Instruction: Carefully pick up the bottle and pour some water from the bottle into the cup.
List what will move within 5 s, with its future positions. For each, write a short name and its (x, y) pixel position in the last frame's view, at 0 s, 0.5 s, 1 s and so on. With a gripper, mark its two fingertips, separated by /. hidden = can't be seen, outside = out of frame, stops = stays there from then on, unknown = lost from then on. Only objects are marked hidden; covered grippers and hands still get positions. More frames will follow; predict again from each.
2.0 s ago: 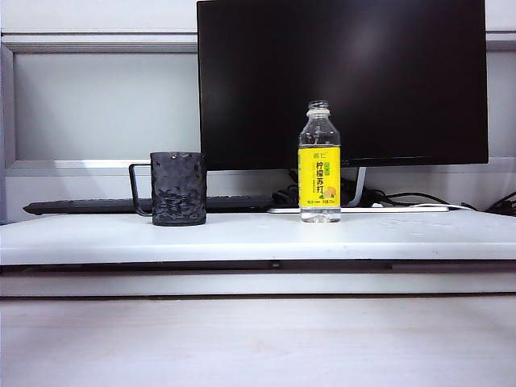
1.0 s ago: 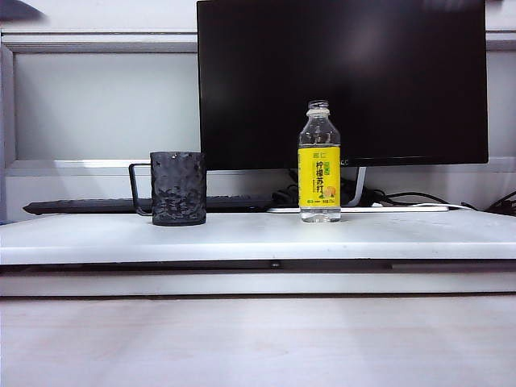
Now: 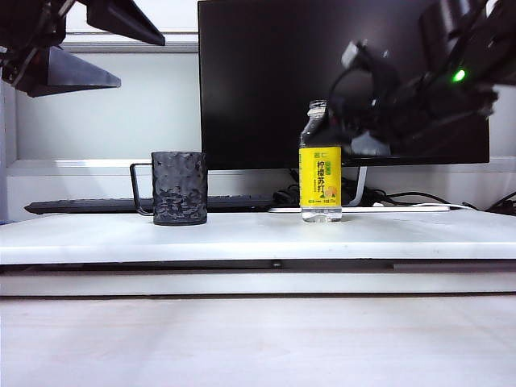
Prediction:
clear plastic bottle with yellow label: (319, 164) (318, 164) (309, 164) (300, 142) (276, 83) (283, 104) (263, 125) (239, 128) (238, 141) (237, 133) (231, 134)
robot's left gripper: (146, 85)/(189, 46) (143, 104)/(188, 66) (143, 109)/(188, 71) (142, 109)/(188, 71) (142, 109)/(187, 70) (141, 117)/(187, 78) (134, 107)/(181, 72) (137, 111)/(186, 89) (148, 119)/(195, 99) (156, 128)/(202, 105) (162, 124)/(206, 99)
robot's right gripper: (306, 141)/(344, 150) (293, 168)/(331, 175) (287, 170)/(310, 174) (291, 136)/(310, 140) (256, 88)/(278, 87) (268, 105)/(287, 101) (245, 136)/(263, 127) (227, 137)/(241, 124) (226, 157)/(236, 139) (230, 137)/(238, 117) (224, 143)/(228, 121)

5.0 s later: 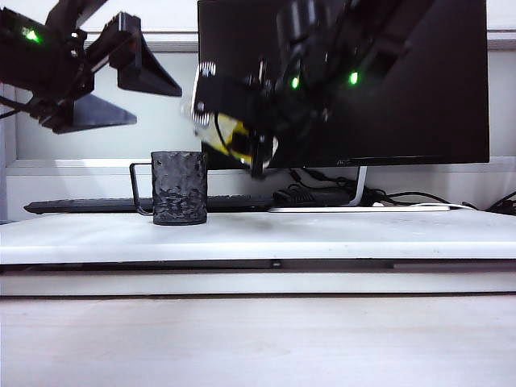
clear plastic bottle with yellow label: (231, 134) (230, 140) (221, 127) (205, 113) (202, 125) (203, 130) stops
dark textured glass mug: (175, 189) (146, 188) (142, 188) stops
robot's left gripper: (162, 123)/(206, 97) (165, 120)/(208, 94) (134, 128)/(183, 120) (127, 122)/(178, 114) (129, 127)/(179, 119) (128, 135)/(179, 128) stops
robot's right gripper: (224, 145)/(227, 123) (228, 135)/(231, 114) (208, 142)/(210, 120) (196, 128)/(199, 106) (190, 141)/(193, 119) (190, 145)/(191, 123) (192, 147)/(191, 125) (193, 147)/(192, 125) (195, 147)/(194, 124) stops

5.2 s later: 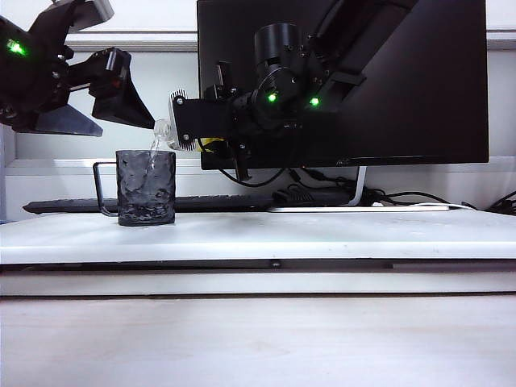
clear plastic bottle with yellow label: (206, 130) (207, 130) (206, 123) (217, 91) (251, 48) (287, 60) (299, 145) (306, 164) (305, 166) (304, 166) (309, 165)
robot's left gripper: (128, 138)/(178, 131) (128, 138)/(178, 131) (128, 138)/(178, 131) (123, 104)/(174, 95) (95, 5)/outside outside outside outside outside outside outside
robot's right gripper: (197, 143)/(194, 122) (200, 143)/(197, 122) (197, 137)/(201, 117) (206, 96)/(222, 86) (248, 45)/(268, 44) (281, 69)/(301, 67) (288, 149)/(310, 146) (291, 175)/(313, 176) (292, 181)/(315, 180) (290, 184)/(316, 181) (283, 220)/(336, 211)

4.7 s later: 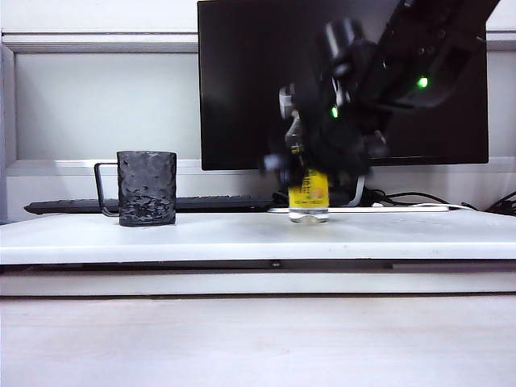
robot's right gripper: (286, 197)/(324, 192) (282, 215)/(336, 206) (280, 109)/(337, 108) outside outside (417, 86)/(496, 91) (435, 189)/(437, 188) (424, 231)/(436, 228) (445, 161)/(460, 160) outside outside

